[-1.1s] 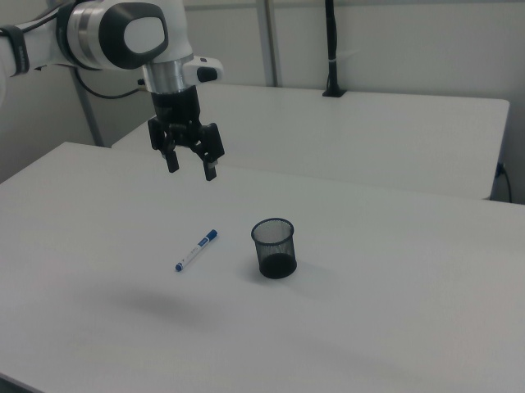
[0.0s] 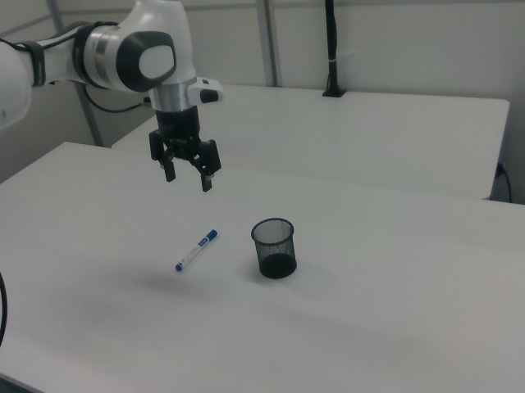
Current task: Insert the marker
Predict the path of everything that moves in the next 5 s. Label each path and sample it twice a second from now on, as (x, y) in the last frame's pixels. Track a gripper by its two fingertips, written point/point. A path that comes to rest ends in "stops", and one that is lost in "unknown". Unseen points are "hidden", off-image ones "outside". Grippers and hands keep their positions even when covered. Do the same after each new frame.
blue and white marker: (197, 251) (197, 251) (197, 251) (197, 251) (196, 251) (196, 245) (198, 225) (217, 206) (263, 188) (290, 185) (285, 205)
gripper: (206, 190)/(173, 181) (212, 212)/(183, 204) (213, 233)/(187, 227) (212, 237)/(194, 233) (216, 240)/(201, 237) (213, 236)/(208, 235) (216, 228)/(210, 227) (226, 180)/(220, 178) (282, 140)/(275, 137) (311, 169)/(304, 167) (300, 187)/(294, 185)

